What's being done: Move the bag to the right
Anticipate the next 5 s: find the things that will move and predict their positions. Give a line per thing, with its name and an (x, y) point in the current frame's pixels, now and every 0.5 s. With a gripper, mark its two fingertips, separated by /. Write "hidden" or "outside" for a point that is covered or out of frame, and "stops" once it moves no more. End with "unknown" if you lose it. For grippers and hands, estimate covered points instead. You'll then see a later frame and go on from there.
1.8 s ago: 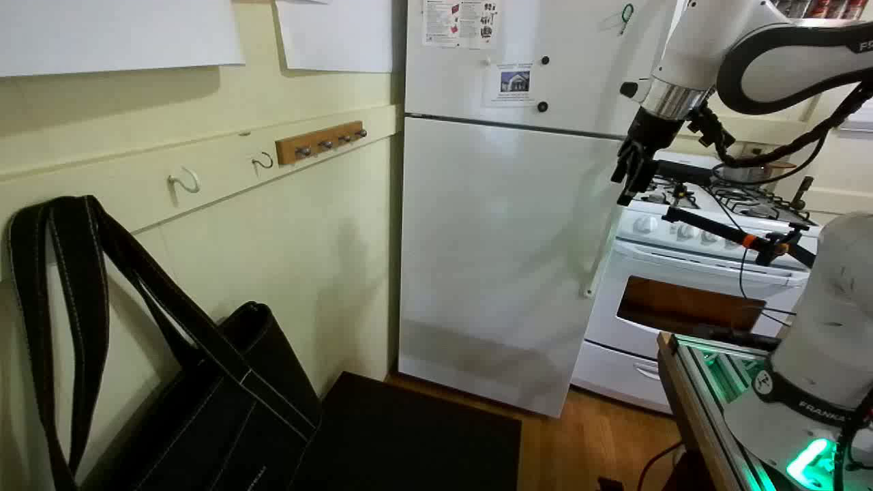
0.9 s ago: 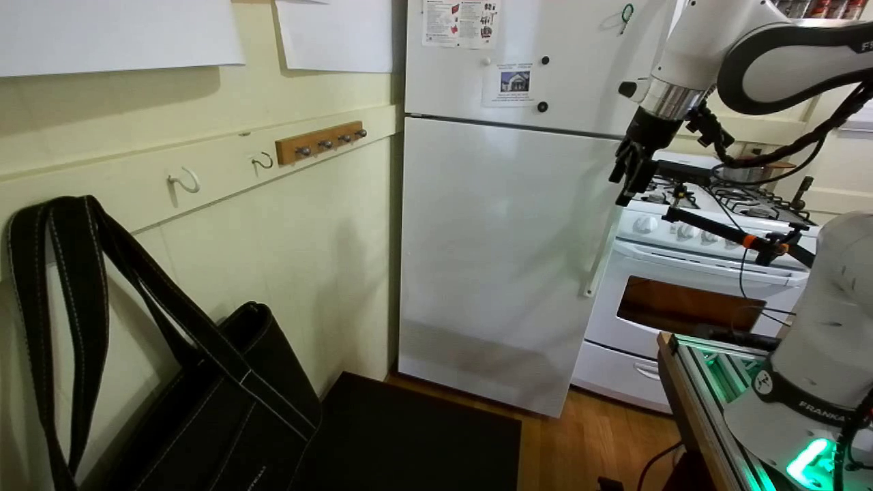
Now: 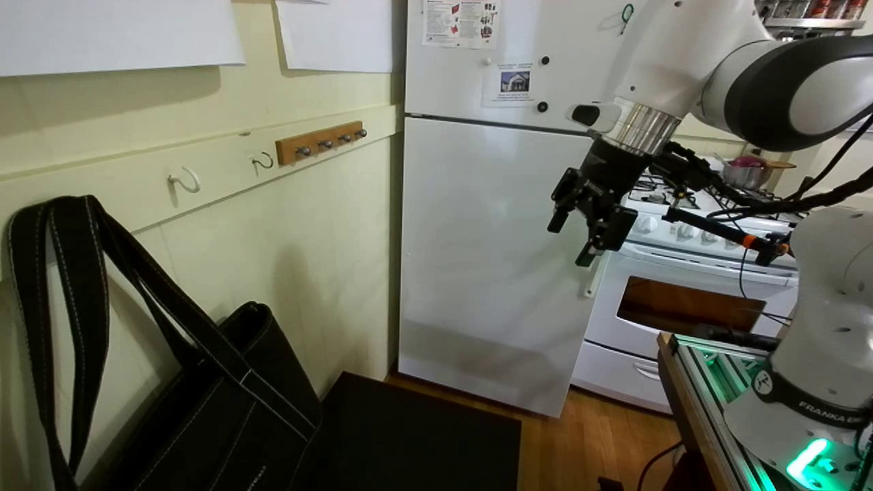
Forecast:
gripper: (552, 233)/(579, 264) (544, 239)/(572, 274) (521, 239)/(537, 273) (448, 270)/(451, 312) (392, 277)/(385, 321) (345, 276)/(327, 323) (305, 271)/(274, 315) (292, 269)/(257, 312) (272, 252)/(233, 292) (240, 260)/(195, 301) (212, 282)/(165, 324)

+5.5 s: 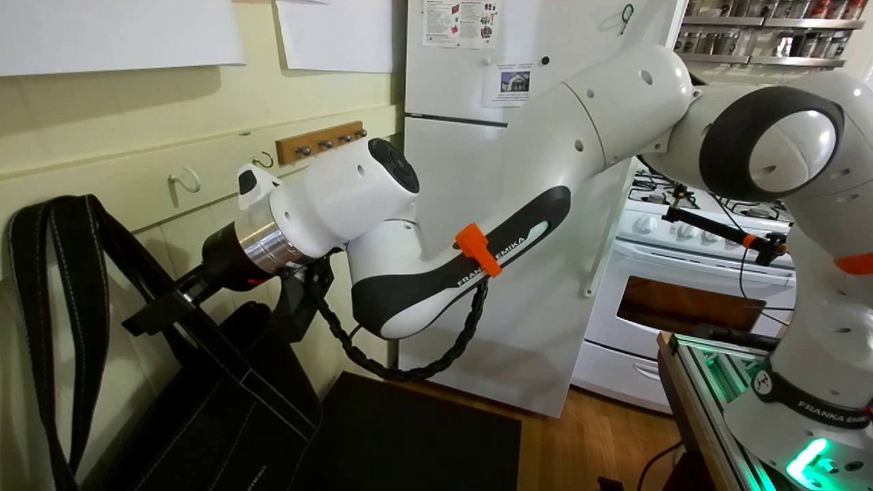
black tote bag: (180, 387) (179, 387) (177, 387) (176, 387) (174, 385) (176, 377) (192, 357) (226, 358) (261, 359) (294, 361) (316, 366)
gripper: (183, 287)/(134, 328) (160, 292)/(106, 334) (133, 298)/(95, 324) (112, 288)/(107, 290) (110, 284)/(107, 285) (112, 245)/(108, 246) (136, 207)/(132, 207) (168, 225)/(165, 226) (222, 205)/(220, 205) (264, 215)/(262, 215) (295, 221)/(293, 221)

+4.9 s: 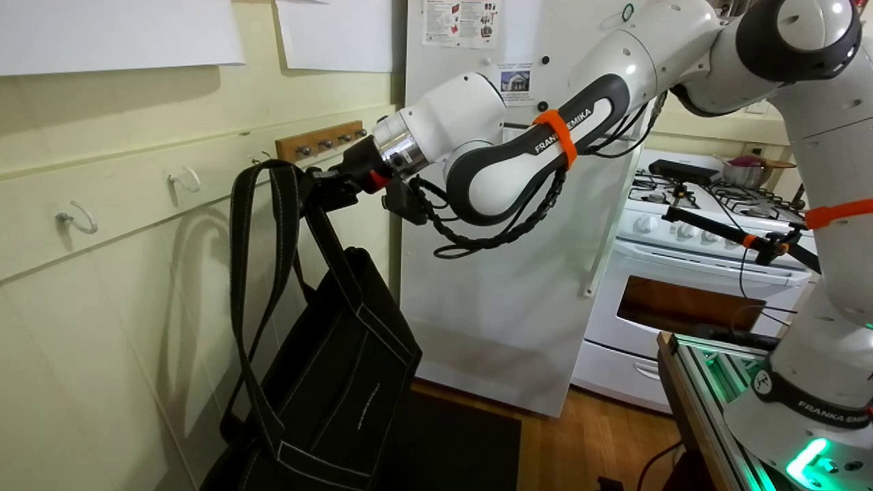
black tote bag: (315, 363) (318, 373) (323, 381) (310, 384) (301, 386) (305, 387) (314, 391) (324, 394) stops
gripper: (289, 218)/(288, 218) (299, 241)/(298, 241) (290, 265)/(289, 264) (277, 271)/(275, 270) (287, 273)/(285, 273) (279, 281)/(276, 281) (289, 277)/(265, 280) (293, 269)/(256, 272) (294, 258)/(256, 263) (305, 245)/(264, 251) (327, 228)/(286, 235)

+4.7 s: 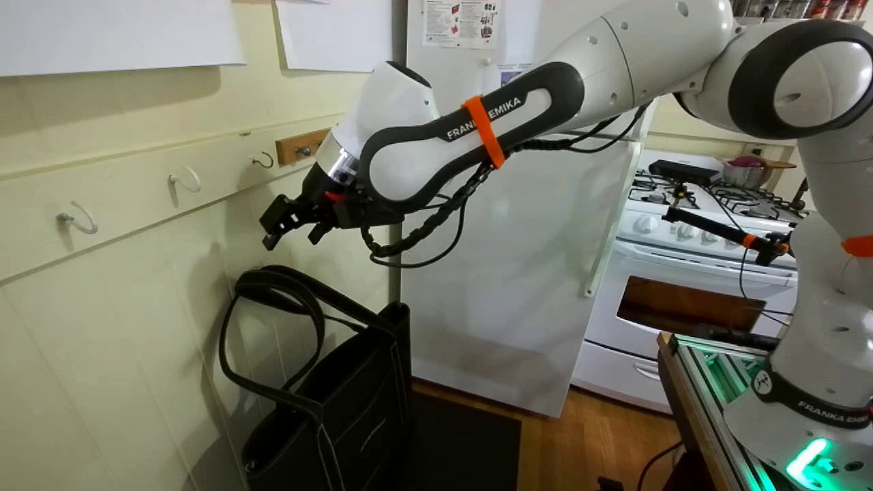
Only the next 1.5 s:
gripper: (310, 240)/(269, 247) (335, 224)/(295, 231) (354, 222)/(316, 232) (368, 219)/(339, 235)

